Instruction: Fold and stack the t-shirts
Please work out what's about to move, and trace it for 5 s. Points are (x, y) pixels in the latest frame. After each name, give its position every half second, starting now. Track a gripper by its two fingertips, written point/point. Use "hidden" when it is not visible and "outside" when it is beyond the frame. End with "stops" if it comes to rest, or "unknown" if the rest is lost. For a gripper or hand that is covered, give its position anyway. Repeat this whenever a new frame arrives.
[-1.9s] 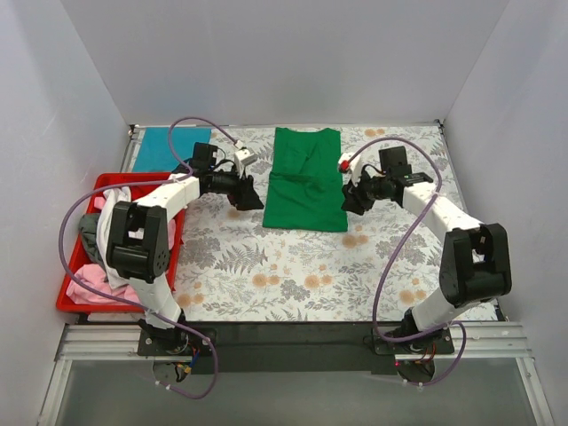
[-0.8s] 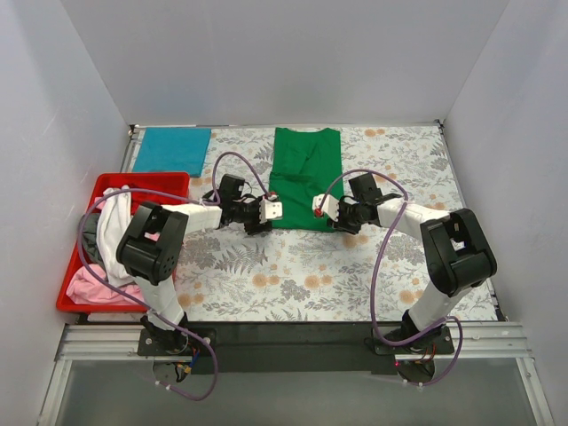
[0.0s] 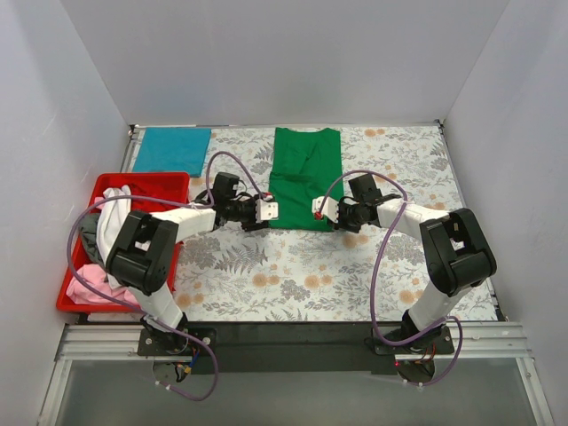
green t-shirt: (305, 180) (306, 182) (309, 194) (302, 223) (300, 224) (301, 215) (302, 224) (297, 215) (297, 215) (298, 214) (302, 207)
robot's left gripper: (271, 211)/(271, 225) (273, 223)/(273, 226) (270, 219)/(270, 221) (260, 239)/(260, 241) (267, 193)/(268, 195) (268, 186)/(269, 188) (270, 202)/(271, 203) (269, 182)/(270, 186) (251, 164)/(260, 168) (284, 194)/(290, 190) (269, 184)/(276, 178)
robot's right gripper: (338, 226)/(338, 226) (337, 227)/(337, 227) (342, 235)/(342, 235) (344, 255)/(344, 255) (339, 213)/(339, 213) (334, 198)/(334, 198) (336, 209)/(336, 209) (332, 200)/(332, 196) (336, 175)/(344, 166) (313, 201)/(315, 201) (318, 176)/(325, 176)

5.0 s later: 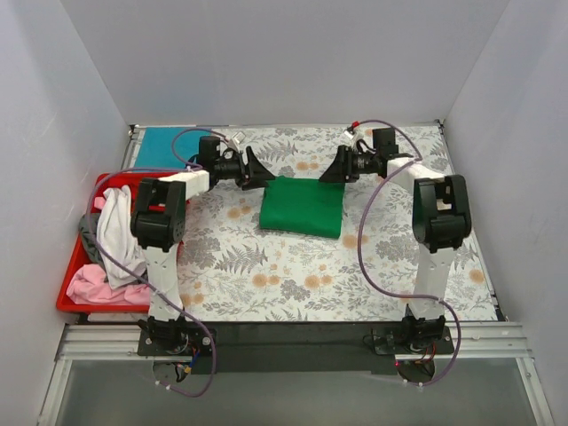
green t-shirt: (302, 207) (302, 207) (302, 207) (302, 207) (302, 207) (302, 207) (304, 208) (303, 209) (300, 209) (297, 208) (285, 194)
robot's left gripper: (269, 184)/(276, 178) (291, 218)/(296, 213) (277, 225)/(282, 216) (232, 175)/(246, 166) (208, 167)/(230, 158) (209, 175)/(231, 164) (221, 186)/(240, 172) (252, 199)/(266, 180) (267, 206)/(276, 189) (273, 198)/(276, 192) (268, 161)/(270, 160)
robot's right gripper: (318, 180)/(325, 180) (299, 224)/(301, 225) (322, 231)/(324, 234) (308, 196)/(314, 191) (263, 233)/(269, 220) (261, 234)/(265, 224) (269, 222)/(269, 222) (270, 207)/(270, 207) (266, 205)/(266, 205) (260, 199)/(260, 199) (261, 196)/(275, 180)

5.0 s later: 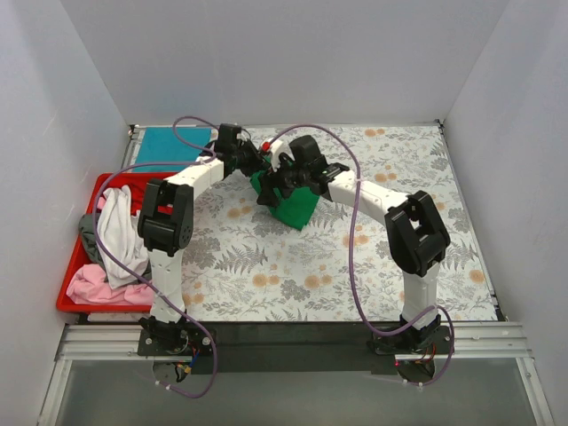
green t-shirt: (287, 195) (258, 172) (229, 149) (226, 145) (220, 140) (212, 136) (211, 136) (199, 134) (192, 132) (184, 135) (177, 143)
robot's left gripper: (270, 169)/(272, 167) (237, 153)/(240, 153) (219, 127)/(222, 127) (217, 122)/(219, 122) (211, 118)/(214, 118) (205, 114)/(208, 114) (205, 113)/(208, 113) (193, 112)/(196, 112) (184, 111)/(187, 111) (174, 118)/(176, 118) (157, 125)/(169, 127)
robot's right gripper: (258, 200)/(269, 186) (290, 187)/(306, 172) (294, 198)/(310, 183) (294, 198)/(310, 183) (294, 199)/(310, 183) (295, 201)/(310, 185) (295, 201)/(310, 185) (295, 201)/(310, 185) (295, 202)/(310, 187) (294, 203)/(309, 188) (295, 207)/(310, 193)

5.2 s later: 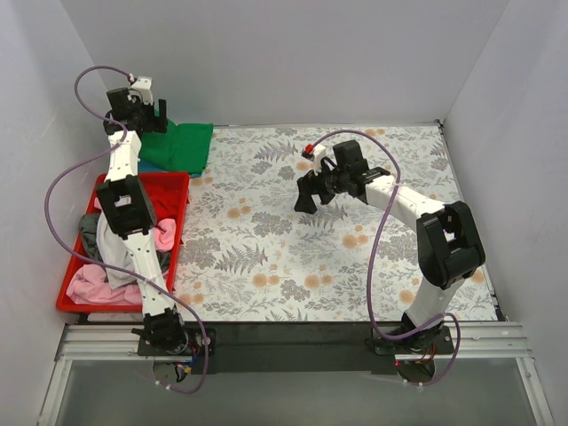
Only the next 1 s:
robot's left gripper: (143, 119)/(167, 122) (128, 115)/(154, 116) (218, 143)/(242, 147)
robot's right gripper: (295, 208)/(310, 193) (304, 200)/(321, 186) (360, 191)/(383, 181)

